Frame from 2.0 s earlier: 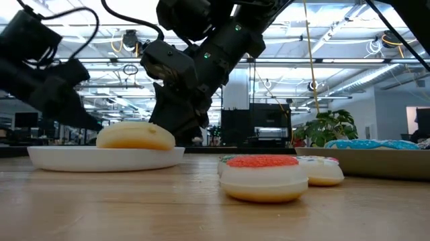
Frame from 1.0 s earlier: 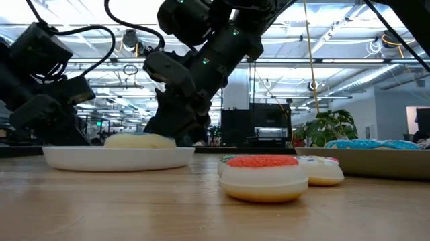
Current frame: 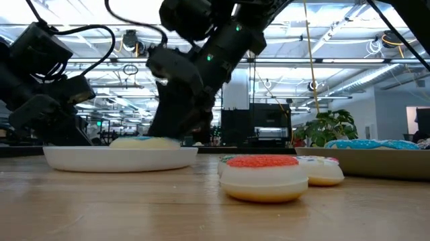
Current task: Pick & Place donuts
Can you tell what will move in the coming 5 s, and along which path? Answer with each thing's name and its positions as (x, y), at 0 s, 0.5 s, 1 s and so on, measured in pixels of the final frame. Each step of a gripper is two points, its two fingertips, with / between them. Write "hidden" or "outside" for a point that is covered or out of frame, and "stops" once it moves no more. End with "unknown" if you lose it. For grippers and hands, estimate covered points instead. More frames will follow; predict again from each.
robot's left gripper: (97, 157)/(96, 157) (99, 156)/(98, 156) (112, 129)/(111, 129) (119, 86)/(118, 86) (119, 80)/(118, 80) (123, 68)/(122, 67) (123, 64)/(122, 64) (122, 71)/(121, 70) (122, 70)/(121, 69) (123, 65)/(122, 64) (123, 60)/(122, 58)
robot's right gripper: (144, 148)/(154, 151) (162, 97)/(169, 108) outside (312, 5)/(312, 5) (336, 47)/(336, 47) (342, 49)/(342, 49) (342, 52)/(342, 52) (342, 46)/(342, 46) (340, 46)/(340, 46) (314, 24)/(314, 24) (255, 26)/(255, 26)

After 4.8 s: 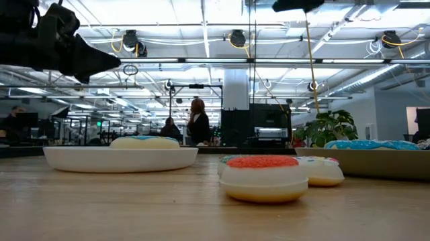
white donut with rainbow sprinkles: (316, 171) (316, 171) (316, 171) (316, 171) (316, 171) (316, 171) (321, 171) (318, 172) (304, 154) (274, 132) (194, 108)
small blue donut with white sprinkles: (242, 169) (242, 169) (242, 169) (242, 169) (242, 169) (242, 169) (242, 169) (242, 169) (235, 169) (228, 169) (228, 170)
robot's left gripper: (123, 62)/(122, 61) (123, 51)/(123, 49) (123, 52)/(123, 51) (123, 55)/(123, 54) (123, 55)/(123, 54) (123, 58)/(123, 57) (123, 58)/(123, 57) (123, 58)/(123, 57) (123, 59)/(123, 58) stops
robot's right gripper: (275, 14)/(275, 14) (240, 54)/(240, 54) (270, 23)/(255, 37) (313, 27)/(286, 46) (319, 118)/(295, 122) (322, 155)/(300, 151) (323, 190)/(303, 181) (316, 208)/(299, 195) (301, 208)/(297, 204) (263, 134)/(263, 133) (196, 85)/(196, 85)

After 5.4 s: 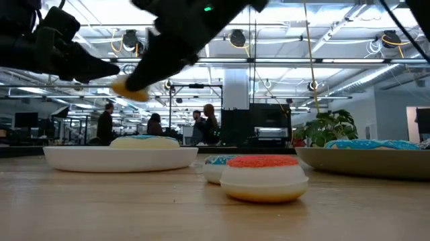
white donut with rainbow sprinkles: (130, 89) (118, 112) (93, 120) (81, 137) (80, 148) (85, 153) stops
robot's left gripper: (122, 70)/(121, 70) (109, 84)/(107, 84) (108, 72)/(107, 72) (102, 66)/(100, 66) (102, 66)/(100, 66) (101, 69)/(99, 69) (101, 70)/(99, 70) (100, 71)/(98, 71) stops
robot's right gripper: (125, 97)/(126, 97) (113, 116)/(113, 116) (90, 124)/(90, 124) (71, 152)/(71, 152) (69, 152)/(75, 151) (65, 140)/(74, 139) (85, 53)/(91, 58) (179, 25)/(179, 25) (229, 93)/(229, 93) (219, 62)/(219, 63) (223, 67)/(218, 70)

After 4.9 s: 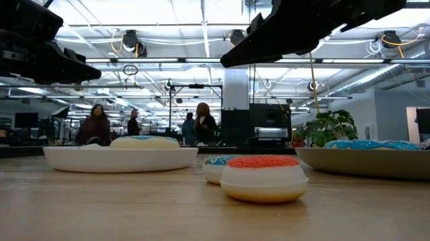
robot's left gripper: (102, 74)/(100, 73) (103, 69)/(101, 69) (105, 61)/(103, 60) (92, 72)/(89, 71) (92, 93)/(90, 91) (89, 130)/(86, 129) (96, 156)/(93, 156) (105, 138)/(102, 137) (105, 58)/(102, 57) (97, 58)/(95, 58) (109, 58)/(108, 57)
robot's right gripper: (223, 66)/(219, 70) (226, 73)/(220, 74) (232, 97)/(225, 87) (231, 106)/(228, 98) (229, 101)/(226, 93) (229, 101)/(227, 94) (229, 101)/(227, 94) (229, 100)/(226, 93) (225, 70)/(224, 66) (225, 59)/(222, 62) (210, 96)/(209, 101)

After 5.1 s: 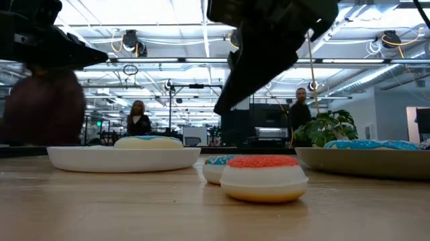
small blue donut with white sprinkles: (227, 170) (227, 170) (224, 170) (221, 171) (218, 171) (211, 108) (197, 52) (149, 56) (111, 118) (98, 149) (99, 151)
robot's left gripper: (109, 56)/(108, 56) (112, 58)/(111, 58) (113, 59)/(111, 59) (112, 59)/(111, 59) (113, 59)/(111, 59) (112, 61)/(111, 61) (112, 60)/(111, 60) (115, 54)/(114, 55) (106, 47)/(106, 47) (103, 45)/(102, 45) (103, 45)/(102, 45)
robot's right gripper: (213, 116)/(211, 118) (201, 136)/(201, 137) (221, 166)/(218, 164) (220, 176)/(217, 173) (212, 202)/(210, 197) (206, 162)/(206, 162) (190, 58)/(190, 58) (143, 70)/(144, 70) (105, 128)/(105, 128) (94, 155)/(96, 155) (89, 145)/(98, 145)

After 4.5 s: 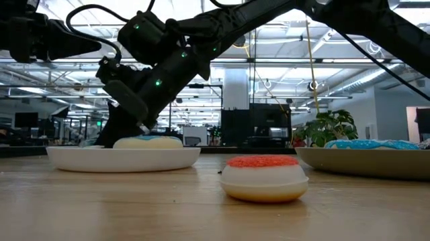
robot's left gripper: (103, 45)/(102, 45) (103, 45)/(102, 45) (103, 49)/(102, 49) (102, 51)/(102, 51) (103, 58)/(102, 58) (114, 57)/(113, 56) (116, 78)/(115, 76) (89, 140)/(87, 140) (93, 145)/(91, 145) (89, 148)/(88, 148) (83, 151)/(82, 152)
robot's right gripper: (94, 155)/(96, 155) (89, 145)/(98, 145) (110, 91)/(114, 93) (174, 50)/(174, 51) (218, 96)/(218, 96) (269, 31)/(269, 31) (280, 42)/(280, 42) stops

